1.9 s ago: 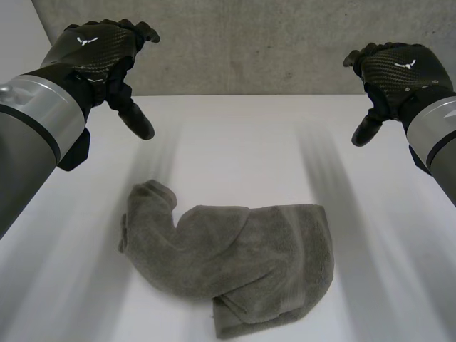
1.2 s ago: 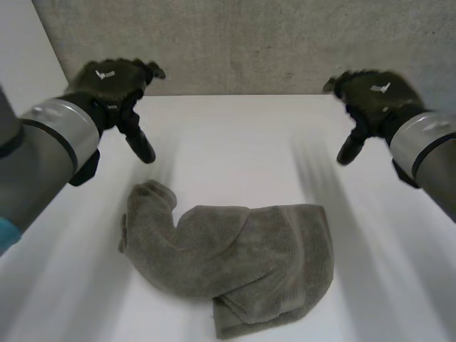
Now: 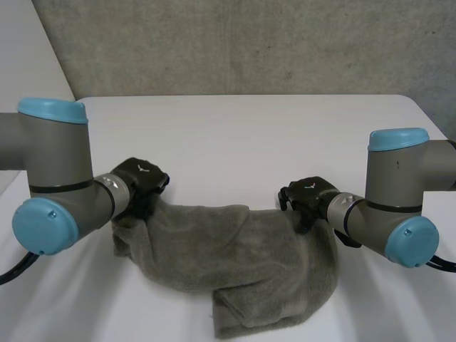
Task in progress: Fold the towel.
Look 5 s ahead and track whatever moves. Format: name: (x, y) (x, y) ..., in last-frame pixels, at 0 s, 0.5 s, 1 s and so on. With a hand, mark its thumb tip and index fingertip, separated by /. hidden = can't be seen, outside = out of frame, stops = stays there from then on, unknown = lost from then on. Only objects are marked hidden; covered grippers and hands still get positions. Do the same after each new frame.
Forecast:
gray towel: (232, 257) (231, 257) (230, 257) (230, 237) (235, 141) (239, 45) (219, 102) (204, 171) (203, 171) (205, 173) (209, 174)
left hand: (145, 213)/(165, 187) (140, 209)/(157, 183) (135, 204)/(150, 180) (131, 201)/(145, 177) outside outside (135, 207)/(147, 188) (134, 202)/(138, 155) (92, 215)/(106, 157) (94, 230)/(111, 169) (96, 235)/(112, 175)
right hand: (301, 229)/(284, 208) (310, 236)/(294, 211) (319, 242)/(305, 215) (326, 247)/(313, 217) outside outside (320, 209)/(289, 177) (342, 215)/(309, 167) (361, 215)/(339, 158) (341, 207)/(325, 164) (350, 191)/(341, 168)

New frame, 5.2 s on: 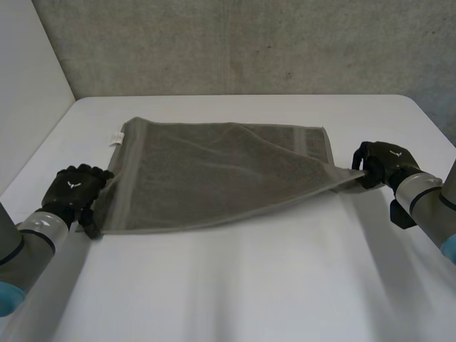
gray towel: (212, 175) (213, 175) (217, 174) (225, 167) (233, 172) (242, 194) (244, 189) (243, 189) (242, 190) (241, 191) (240, 193)
left hand: (96, 235)/(112, 176) (99, 237)/(114, 187) (103, 218)/(113, 180) (95, 194)/(103, 178) (83, 178)/(90, 164) (83, 178)/(91, 165) (119, 155)/(125, 143) (117, 175)/(126, 138) (116, 195)/(128, 134) (119, 202)/(131, 134) (123, 204)/(134, 135)
right hand: (362, 182)/(355, 170) (359, 187)/(353, 175) (359, 191)/(352, 177) (364, 181)/(356, 167) (385, 173)/(372, 160) (398, 192)/(376, 177) (364, 175)/(345, 154) (369, 202)/(347, 165) (374, 229)/(350, 177) (333, 223)/(307, 171) (281, 209)/(253, 161)

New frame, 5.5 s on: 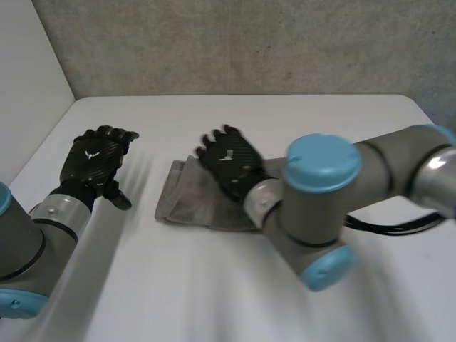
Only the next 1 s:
gray towel: (238, 194) (244, 197) (279, 210)
left hand: (127, 207)/(137, 136) (155, 224)/(172, 153) (150, 192)/(165, 118)
right hand: (229, 195)/(199, 152) (318, 239)/(296, 207) (328, 205)/(311, 171)

